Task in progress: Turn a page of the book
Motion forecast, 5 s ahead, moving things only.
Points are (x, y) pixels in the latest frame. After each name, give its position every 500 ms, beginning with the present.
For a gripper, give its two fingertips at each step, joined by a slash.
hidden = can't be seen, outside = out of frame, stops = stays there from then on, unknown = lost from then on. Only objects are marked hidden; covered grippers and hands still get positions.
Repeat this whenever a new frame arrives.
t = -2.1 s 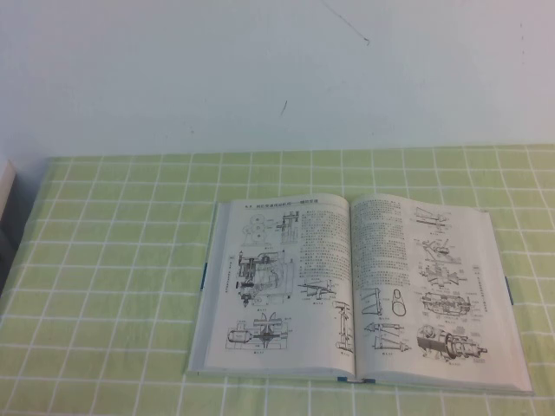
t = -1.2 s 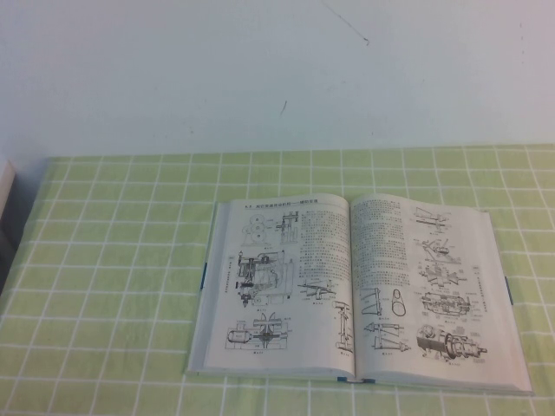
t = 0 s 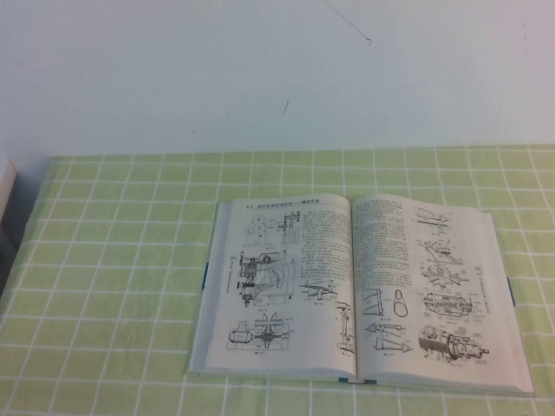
robot's left gripper: outside (9, 308)/(9, 308) (81, 193)/(81, 193) (274, 223)/(274, 223) (366, 240)/(366, 240) (341, 295)/(341, 295) (333, 294)/(333, 294) stops
robot's right gripper: outside outside outside (537, 237)/(538, 235) (470, 260)/(478, 253) (454, 286)/(486, 284) (443, 290)/(473, 293) (445, 289)/(474, 292) (453, 288)/(481, 292) (448, 291)/(473, 296) (447, 291)/(470, 297)

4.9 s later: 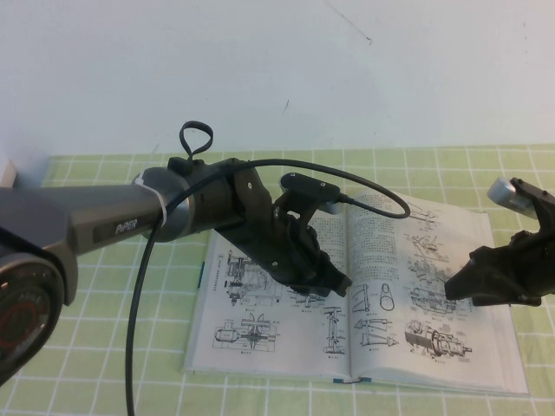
book page with mechanical drawings: (422, 289) (424, 289) (425, 289) (416, 285) (407, 281) (397, 272) (393, 266) (393, 264) (393, 264) (392, 263) (387, 263)
robot's left gripper: (333, 294)/(333, 294) (334, 293)/(334, 293) (334, 293)/(334, 293) (334, 293)/(334, 293) (334, 293)/(334, 293) (334, 293)/(334, 293) (334, 293)/(334, 293) (316, 268)/(316, 268) (367, 233)/(367, 234) (491, 308)/(491, 308) (486, 371)/(486, 371)
robot's right gripper: (445, 291)/(469, 298) (500, 269)/(503, 270) (469, 275)/(493, 284) (450, 291)/(469, 302) (439, 287)/(456, 301) (428, 273)/(440, 289) (424, 259)/(434, 276) stops

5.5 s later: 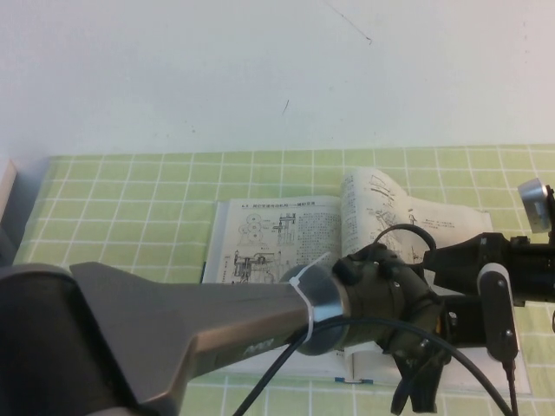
book page with mechanical drawings: (382, 263) (379, 264) (377, 265) (349, 269) (300, 280) (280, 285) stops
robot's left gripper: (451, 363)/(451, 363) (431, 344)/(431, 344) (430, 345)/(430, 345) (372, 294)/(372, 294) (287, 235)/(287, 235) (196, 148)/(196, 148) (87, 170)/(87, 170) (15, 275)/(15, 275) (45, 336)/(45, 336) (41, 347)/(41, 347) (41, 347)/(41, 347)
robot's right gripper: (424, 261)/(434, 275) (429, 265)/(439, 278) (452, 301)/(452, 302) (452, 302)/(452, 302) (452, 303)/(452, 303) (453, 300)/(454, 300) (509, 192)/(509, 192) outside outside outside outside

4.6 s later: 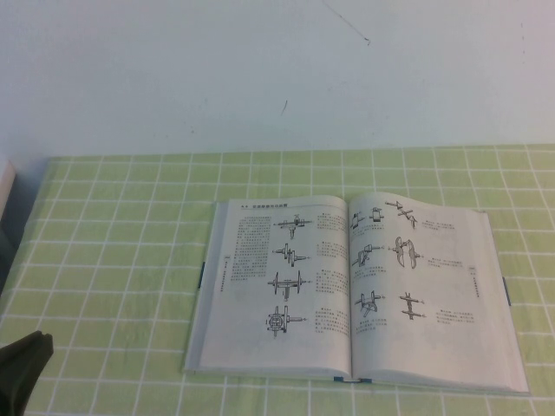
robot's left gripper: (41, 347)/(41, 347) (40, 347)/(41, 347) (40, 348)/(40, 348) (40, 348)/(40, 348) (40, 348)/(40, 348) (40, 348)/(40, 348) (55, 413)/(56, 413) outside outside stops

